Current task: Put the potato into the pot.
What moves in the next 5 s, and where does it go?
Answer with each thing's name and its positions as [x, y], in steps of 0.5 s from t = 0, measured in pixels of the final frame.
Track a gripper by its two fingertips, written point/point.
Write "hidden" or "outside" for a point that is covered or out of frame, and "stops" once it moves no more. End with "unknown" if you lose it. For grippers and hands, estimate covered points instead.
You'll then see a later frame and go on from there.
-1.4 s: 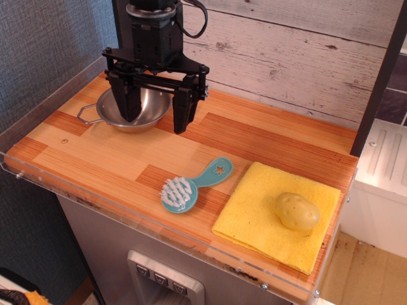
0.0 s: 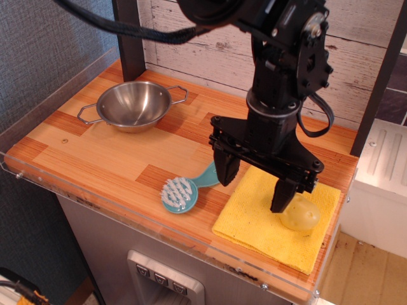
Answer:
yellow potato: [297, 212] [299, 211] [296, 206] [297, 200] [291, 189] [269, 132] [271, 133] [278, 141] [236, 109] [172, 83] [132, 69]
yellow cloth: [278, 215] [278, 215] [278, 215] [278, 215] [278, 213] [275, 177] [275, 170] stops
black gripper: [226, 185]/[277, 212] [242, 197]/[293, 220] [257, 205]/[308, 227] [265, 208]/[317, 230] [259, 197]/[310, 217] [241, 141]/[285, 156] [243, 141]/[285, 155] [249, 148]/[292, 164] [208, 118]/[251, 131] [147, 95]/[190, 103] [108, 83]/[151, 89]

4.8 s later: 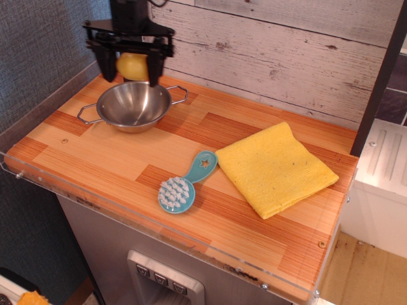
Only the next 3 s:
yellow potato: [134, 67] [130, 74] [136, 73] [133, 70] [129, 77] [128, 86] [131, 104]
black gripper: [110, 81]/[153, 86] [106, 87]/[149, 93] [111, 85]/[155, 94] [108, 83]/[152, 91] [103, 85]/[147, 92] [100, 88]/[145, 94] [96, 90]/[141, 96]

